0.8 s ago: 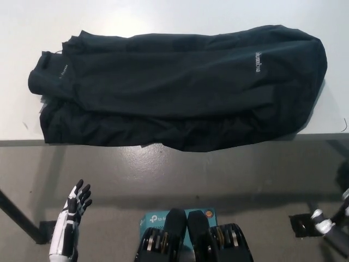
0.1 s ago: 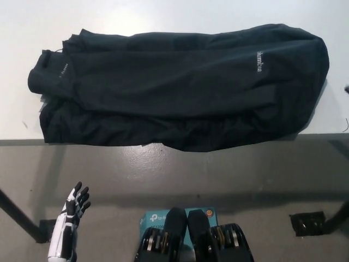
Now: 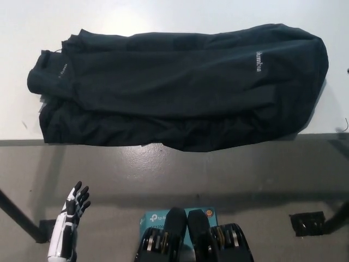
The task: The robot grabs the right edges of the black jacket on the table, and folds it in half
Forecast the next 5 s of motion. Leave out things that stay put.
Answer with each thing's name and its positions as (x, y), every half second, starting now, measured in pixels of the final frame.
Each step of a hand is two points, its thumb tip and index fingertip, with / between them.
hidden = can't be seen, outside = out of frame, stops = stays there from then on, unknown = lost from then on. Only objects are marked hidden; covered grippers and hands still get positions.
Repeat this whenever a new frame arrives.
black jacket: (183, 88) (183, 88) (183, 87) (183, 87) (182, 88) (180, 88) (179, 88) (176, 87) (170, 85) (179, 80) (194, 70)
left robot hand: (71, 200)/(80, 182) (69, 204)/(79, 185) (69, 206)/(78, 187) (72, 204)/(79, 185) (73, 202)/(78, 183) (73, 199)/(78, 180) (74, 193)/(79, 174) (75, 188)/(79, 169) (76, 184)/(80, 164) (77, 181)/(81, 162) (78, 180)/(82, 160)
right robot hand: (347, 71)/(348, 54) (333, 82)/(346, 68) (322, 90)/(344, 77) (321, 85)/(341, 75) (314, 80)/(331, 72) (312, 76)/(326, 71) (305, 71)/(316, 70) (291, 65)/(300, 69) (283, 57)/(292, 61) (299, 37)/(307, 43) outside

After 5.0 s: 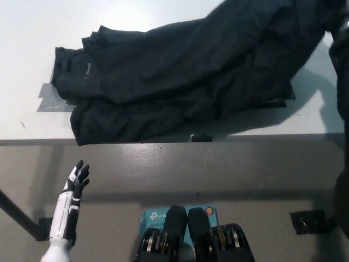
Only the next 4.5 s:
black jacket: (194, 70) (169, 74) (142, 75) (121, 77) (120, 80) (120, 80) (120, 80) (120, 80) (118, 81) (122, 81)
left robot hand: (78, 180)/(82, 160) (77, 179)/(82, 159) (78, 176)/(83, 157) (79, 173)/(83, 153) (79, 169)/(84, 149) (81, 168)/(85, 149) (83, 170)/(87, 150) (83, 169)/(87, 150) (77, 168)/(82, 150) (67, 183)/(73, 164)
right robot hand: outside outside outside (68, 53)/(60, 18) (83, 84)/(65, 43) (98, 79)/(63, 29) outside (210, 54)/(231, 13) (282, 160)/(294, 82) (266, 198)/(292, 146)

